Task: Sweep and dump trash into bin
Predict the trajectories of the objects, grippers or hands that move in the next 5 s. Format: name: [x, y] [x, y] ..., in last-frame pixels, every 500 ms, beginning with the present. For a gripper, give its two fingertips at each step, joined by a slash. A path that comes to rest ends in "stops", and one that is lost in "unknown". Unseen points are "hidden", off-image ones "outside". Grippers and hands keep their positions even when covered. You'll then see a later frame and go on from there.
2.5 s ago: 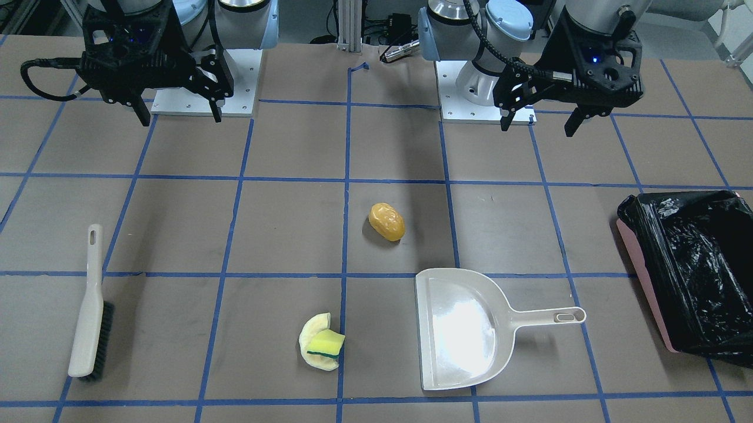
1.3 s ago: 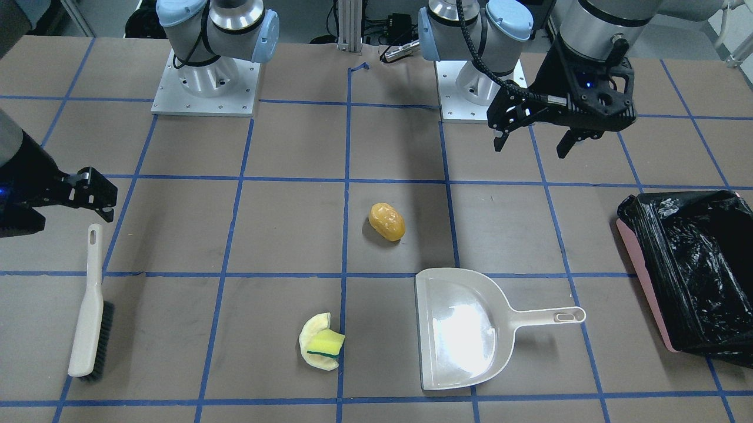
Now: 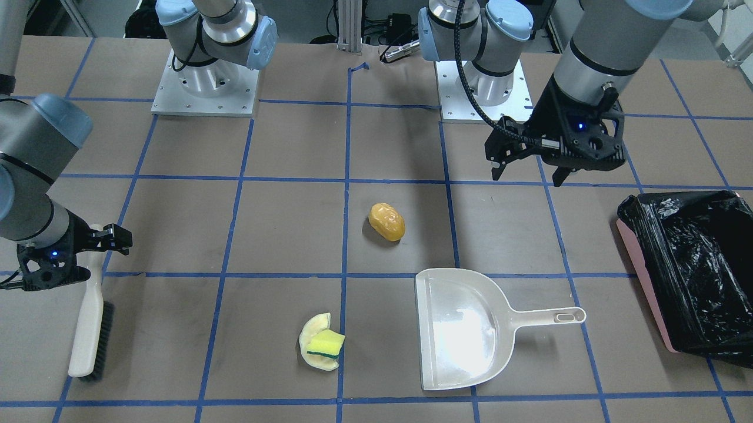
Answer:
white hand brush: [91, 308] [92, 308] [94, 308] [102, 308] [132, 308] [162, 308] [196, 308] [232, 308] [268, 308] [306, 308] [344, 309]
white dustpan: [475, 325] [475, 325] [475, 325] [475, 325] [475, 325] [475, 325] [471, 328] [465, 331] [459, 334] stops
yellow-green sponge: [326, 344] [326, 344] [326, 344] [326, 344] [326, 344] [326, 344] [326, 344] [326, 344] [326, 344] [355, 346] [402, 348]
pale curved fruit slice: [314, 342] [314, 342] [314, 342] [314, 342] [314, 342] [314, 342] [314, 342] [314, 342] [314, 342] [336, 346] [370, 352]
robot's left gripper: [558, 203]/[502, 194] [602, 263]/[550, 238] [585, 315]/[551, 276] [567, 327]/[540, 285] [562, 339]/[539, 298] [551, 338]/[533, 299] [541, 328]/[534, 311] [529, 326]/[523, 310] [523, 325]/[517, 309] stops
robot's right gripper: [127, 252]/[82, 261] [118, 255]/[83, 261] [106, 257]/[92, 260] [94, 255]/[78, 257] [115, 251]/[100, 252] [175, 250]/[160, 249] [227, 250]/[213, 249] [273, 256]/[260, 255] [290, 254]/[277, 252] [320, 254]/[307, 253] [361, 257]/[349, 257]

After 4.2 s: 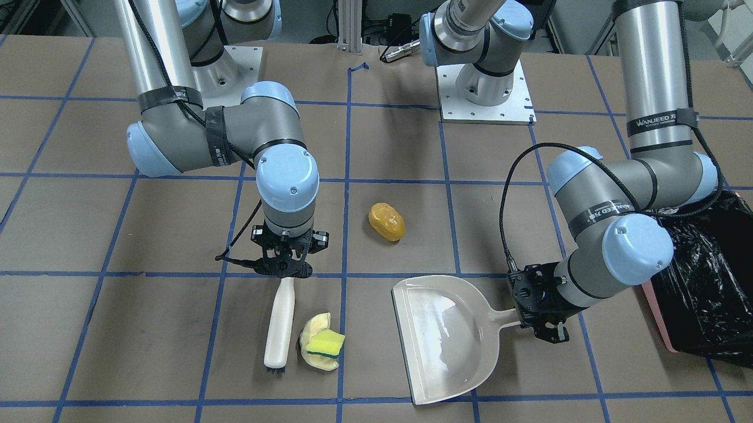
white hand brush: [281, 308] [320, 309] [359, 310] [385, 303] [363, 271] [341, 239] [323, 210] [328, 199] [332, 188] [351, 196] [379, 211]
white dustpan: [456, 335] [456, 334] [455, 334] [456, 330] [464, 311] [472, 293] [478, 275] [475, 260] [472, 244] stops
yellow-brown potato: [387, 222] hidden hidden hidden hidden hidden [387, 222] [387, 222] [387, 222] [389, 223] [403, 226]
yellow-green sponge: [326, 344] [373, 346] [419, 348] [458, 346] [468, 327] [478, 309] [485, 290] [481, 274] [477, 258] [475, 251] [477, 251]
pale curved fruit slice: [314, 342] [349, 348] [383, 355] [414, 355] [430, 335] [446, 315] [460, 295] [456, 279] [453, 262] stops
robot's left gripper: [522, 325]/[517, 309] [520, 323]/[515, 307] [520, 323]/[515, 307] [520, 322]/[514, 306] [521, 321]/[516, 305] [531, 308]/[527, 293] [541, 274]/[538, 260] [530, 248]/[528, 235] [528, 239]/[526, 226] stops
robot's right gripper: [298, 253]/[285, 252] [335, 255]/[322, 254] [376, 260]/[364, 260] [411, 255]/[398, 255] [424, 252]/[410, 252] [373, 213]/[359, 213] [337, 153]/[324, 150] [339, 137]/[328, 133] [353, 135]/[343, 131] [371, 155]/[360, 151] [409, 174]/[398, 172]

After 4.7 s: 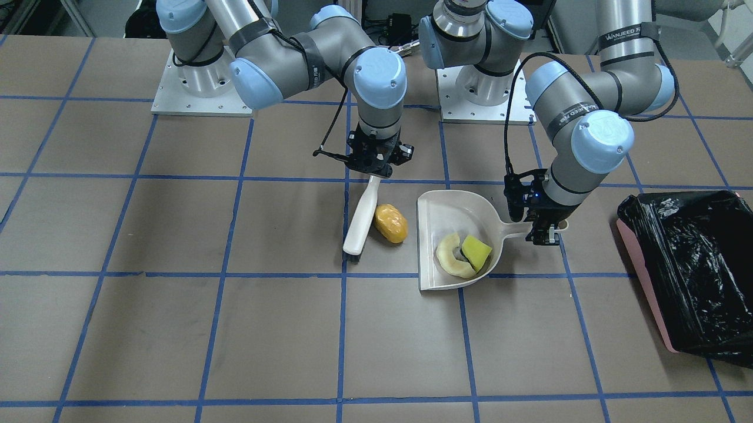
white hand brush: [365, 206] [393, 217] [422, 228] [417, 227] [368, 235] [300, 249] [234, 263] [172, 278] [110, 293] [83, 300] [77, 303]
white dustpan: [471, 239] [471, 239] [472, 240] [471, 243] [486, 248] [509, 253] [540, 256] [616, 246] [692, 236] [728, 226] [741, 215]
yellow-brown potato: [391, 223] [415, 229] [440, 234] [440, 237] [454, 240] [478, 242] [510, 242] [593, 225] [675, 207] [718, 194] [737, 184]
yellow-green sponge: [475, 251] [478, 251] [482, 251] [482, 255] [498, 259] [523, 263] [556, 263] [635, 247] [714, 232] hidden hidden
pale curved fruit slice: [452, 256] [457, 257] [461, 258] [461, 262] [477, 267] [504, 272] [539, 274] [621, 260] [702, 246] [740, 233] [750, 221]
robot's left gripper: [528, 239]/[526, 225] [528, 239]/[526, 225] [529, 240]/[526, 226] [529, 242]/[526, 229] [529, 245]/[526, 232] [548, 248]/[543, 234] [604, 245]/[595, 231] [694, 222]/[681, 208] outside/[740, 183] outside outside
robot's right gripper: [385, 165]/[375, 162] [429, 181]/[417, 179] [444, 184]/[432, 183] [425, 182]/[413, 181] [417, 178]/[405, 178] [378, 190]/[365, 189] [242, 198]/[226, 198] [125, 234]/[110, 235] [114, 247]/[99, 247] [97, 248]/[83, 248] [98, 252]/[84, 251]

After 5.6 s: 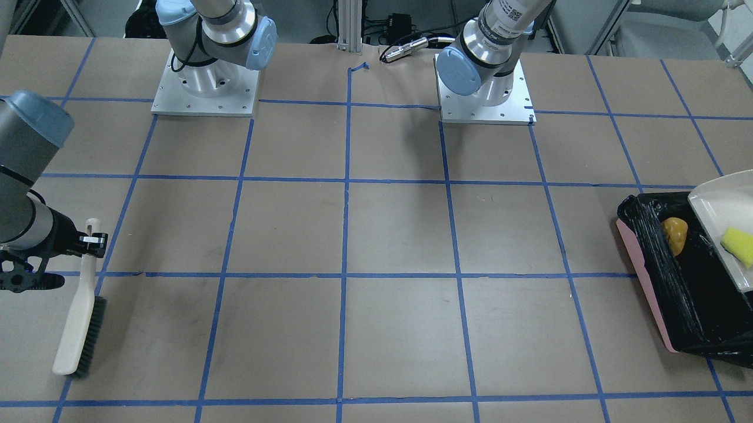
white dustpan: [741, 223] [745, 225] [747, 220] [745, 229] [742, 242] [697, 257] [638, 274] [577, 290] [511, 301] [496, 307] [487, 313]
yellow-brown potato: [674, 236] [693, 263] [695, 266] [695, 266] [695, 266] hidden hidden [624, 254] hidden hidden hidden
yellow-green sponge: [739, 244] [746, 245] [739, 254] [730, 279] [721, 309] hidden hidden [654, 288] stops
pink bin with black liner: [699, 274] [699, 274] [699, 274] [699, 274] [699, 274] [675, 263] [655, 257] [640, 253] stops
robot's left gripper: outside outside outside outside outside outside [712, 275]/[701, 260] [653, 284]/[643, 268] [581, 300]/[575, 284] [555, 312]/[550, 296] [549, 317]/[545, 301]
robot's right gripper: [102, 253]/[88, 253] [104, 254]/[87, 253] [110, 254]/[75, 253] [89, 253]/[35, 250] [107, 221]/[43, 217] [176, 175]/[108, 171] [187, 154]/[118, 152] stops

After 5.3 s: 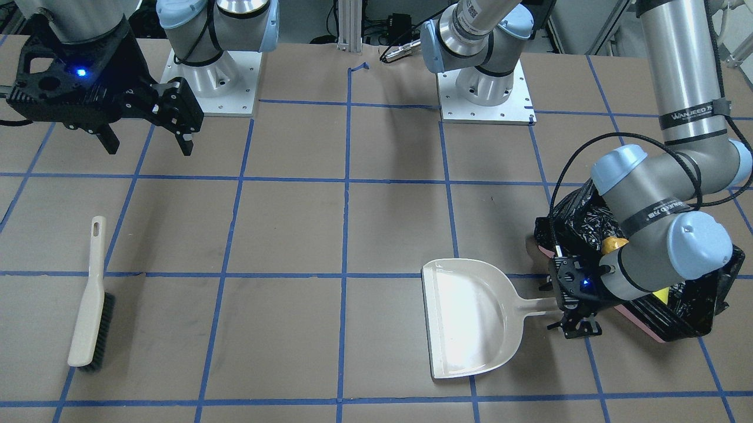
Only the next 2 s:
robot's left gripper: [548, 323]/[541, 293] [544, 319]/[528, 273] [537, 285]/[504, 242] [542, 223]/[495, 189] [552, 175]/[497, 155]

